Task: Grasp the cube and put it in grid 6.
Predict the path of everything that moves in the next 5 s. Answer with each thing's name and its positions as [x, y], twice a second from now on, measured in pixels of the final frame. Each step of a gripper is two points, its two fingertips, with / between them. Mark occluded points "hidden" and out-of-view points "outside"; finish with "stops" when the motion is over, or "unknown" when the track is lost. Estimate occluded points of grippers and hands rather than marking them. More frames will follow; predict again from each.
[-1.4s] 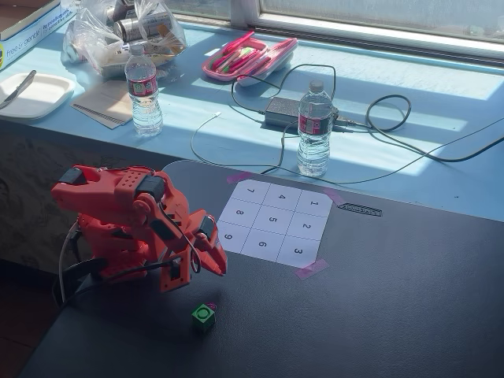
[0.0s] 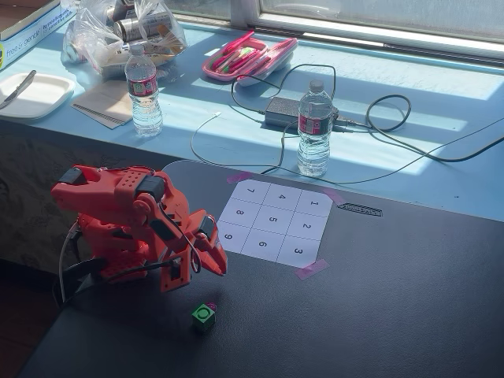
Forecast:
green cube: [203, 317] [203, 317] [203, 317] [203, 317] [203, 317] [203, 317] [207, 314] [215, 305] [224, 297] [250, 262] [269, 236]
gripper: [220, 277]/[220, 277] [220, 277]/[220, 277] [212, 282]/[213, 282] [206, 288]/[215, 291] [199, 299]/[213, 308] [197, 307]/[213, 321] [196, 312]/[212, 327] [196, 317]/[202, 323] [213, 304]/[220, 309] [252, 262]/[261, 266] [264, 234]/[274, 236]

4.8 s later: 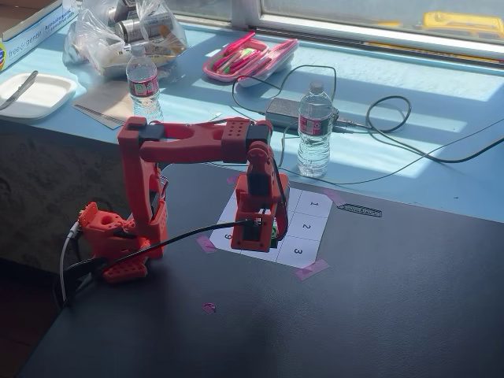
gripper: [263, 240]/[273, 242] [261, 230]/[270, 231] [257, 233]/[266, 235] [255, 235]/[268, 237] [256, 226]/[279, 228] [273, 214]/[273, 214] [255, 268]/[255, 268] [225, 294]/[226, 294] [220, 279]/[220, 279] [215, 276]/[215, 276] [213, 277]/[213, 277]

